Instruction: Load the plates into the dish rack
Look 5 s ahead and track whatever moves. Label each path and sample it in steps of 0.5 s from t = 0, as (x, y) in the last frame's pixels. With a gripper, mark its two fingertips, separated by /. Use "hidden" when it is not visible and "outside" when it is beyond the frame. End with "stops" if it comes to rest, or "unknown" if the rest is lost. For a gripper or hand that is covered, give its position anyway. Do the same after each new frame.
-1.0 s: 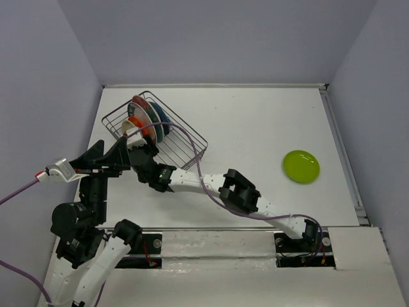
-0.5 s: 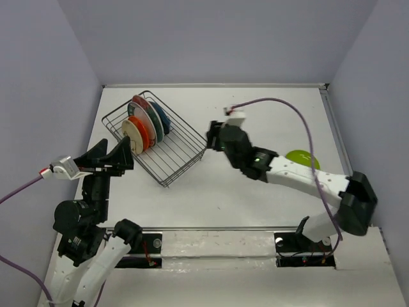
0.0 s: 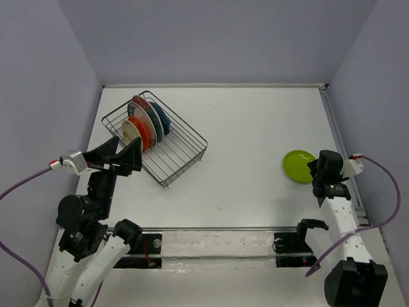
lime green plate: (301, 166) (301, 166) (283, 157) (222, 124) (193, 139) (194, 145) (196, 148) (138, 130) (125, 132) (123, 136) (125, 137)
left gripper: (118, 136)/(140, 138) (118, 138)/(139, 141) (123, 136)/(145, 138) (156, 135)/(171, 132) (169, 131)/(178, 134) (176, 134)/(181, 136) (176, 134)/(183, 135) (96, 128)/(120, 127) (110, 134)/(132, 132) stops
right gripper: (311, 170)/(307, 164) (316, 174)/(312, 169) (296, 169)/(294, 166) (240, 130)/(239, 127) (212, 139)/(210, 137) (203, 142)/(201, 140) (197, 145)/(195, 143) (141, 127)/(140, 125) (126, 138)/(129, 136) (125, 141)/(128, 138) (130, 141)/(133, 137)

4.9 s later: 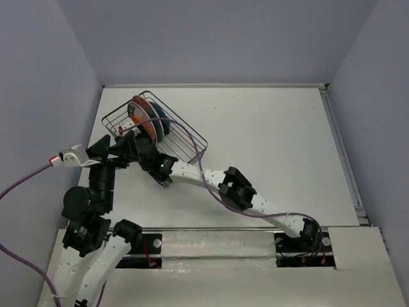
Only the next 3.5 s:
left gripper: (109, 135)/(132, 131) (111, 132)/(135, 128) (114, 137)/(136, 131) (117, 141)/(138, 136) stops
right gripper: (126, 142)/(129, 139) (145, 136)/(151, 129) (140, 140)/(146, 135) (136, 133)/(140, 129) (136, 133)/(140, 129) (130, 132)/(135, 128) (124, 131)/(130, 125) (128, 128)/(134, 121)

